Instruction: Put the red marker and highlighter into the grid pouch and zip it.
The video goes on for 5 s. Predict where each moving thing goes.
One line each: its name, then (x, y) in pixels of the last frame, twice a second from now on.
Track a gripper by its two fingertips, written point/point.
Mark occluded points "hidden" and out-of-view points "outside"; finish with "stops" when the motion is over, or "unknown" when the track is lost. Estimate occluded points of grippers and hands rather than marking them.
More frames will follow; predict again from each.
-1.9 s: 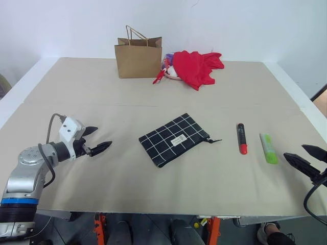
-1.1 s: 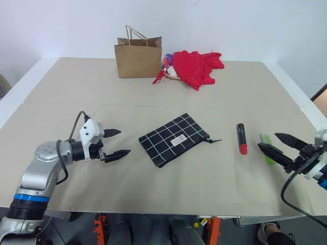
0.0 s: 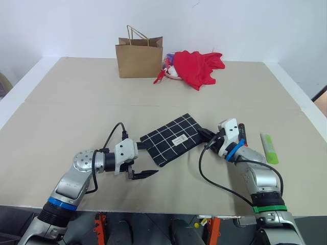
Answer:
black grid pouch: (175, 140) (175, 140) (174, 137) (174, 135) (174, 133) (173, 134) (172, 135) (173, 136) (173, 137) (174, 137) (177, 139)
left gripper: (153, 145)/(158, 171) (156, 141)/(161, 166) (159, 143)/(163, 161) (162, 145)/(165, 155) (165, 146)/(167, 150) (162, 145)/(163, 148) (160, 143)/(159, 146) (161, 144)/(160, 147) (162, 145)/(161, 148) (162, 146)/(161, 149) (164, 146)/(163, 149)
right gripper: (200, 128)/(197, 130) (198, 127)/(196, 129) (197, 126)/(195, 128) (196, 125)/(194, 127) (196, 124)/(193, 127) (199, 129)/(191, 140) (202, 134)/(189, 153) (205, 138)/(195, 152) (208, 142)/(202, 151) (211, 146)/(208, 149) (200, 147)/(198, 149)

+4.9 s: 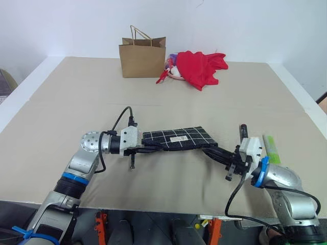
black grid pouch: (178, 139) (176, 138) (180, 136) (180, 136) (183, 140) (185, 145) (186, 146) (187, 146) (188, 147) stops
red-capped black marker: (245, 140) (245, 140) (246, 140) (246, 140) (246, 140) (245, 140) (244, 139) (239, 146) (230, 158) (225, 160) (214, 155)
left gripper: (164, 146)/(163, 149) (166, 146)/(165, 150) (168, 146)/(167, 149) (171, 146)/(170, 149) (170, 146)/(170, 149) (168, 146)/(167, 149) (167, 146)/(167, 149) (168, 146)/(167, 150) (169, 148)/(169, 151) stops
right gripper: (204, 146)/(202, 149) (185, 147)/(183, 150) (171, 148)/(169, 151) (166, 149)/(163, 159) (216, 136)/(204, 146) (255, 130)/(238, 133) (250, 138)/(241, 140) (244, 148)/(239, 152) (238, 158)/(235, 166) (233, 159)/(231, 168) (219, 153)/(217, 164)

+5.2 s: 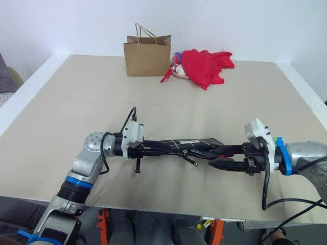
black grid pouch: (190, 148) (188, 146) (188, 147) (188, 148) (188, 147) (189, 145) (187, 143) (185, 141) (185, 141) (188, 143) (188, 145)
red-capped black marker: (207, 154) (199, 149) (199, 149) (199, 150) (199, 149) (201, 148) (200, 145) (199, 143) (200, 142) (201, 145) hidden
green highlighter: (278, 152) (279, 153) (280, 153) (281, 154) (254, 156) (226, 158) (213, 154) (209, 152) (213, 148) (191, 146) hidden
right gripper: (210, 150)/(208, 163) (264, 140)/(255, 150) (275, 148)/(265, 154) (286, 155)/(276, 158) (260, 155)/(252, 162) (231, 155)/(227, 167) (216, 148)/(213, 160) (212, 146)/(209, 158) (216, 141)/(213, 153) (214, 156)/(218, 185) (199, 157)/(203, 179)

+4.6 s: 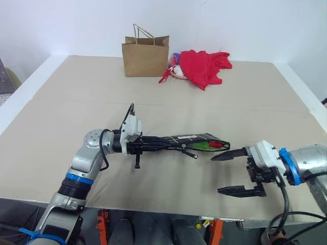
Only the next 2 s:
right gripper: (211, 159)/(217, 190) (196, 156)/(200, 176) (184, 153)/(186, 163) (191, 152)/(191, 158) (221, 154)/(221, 156)

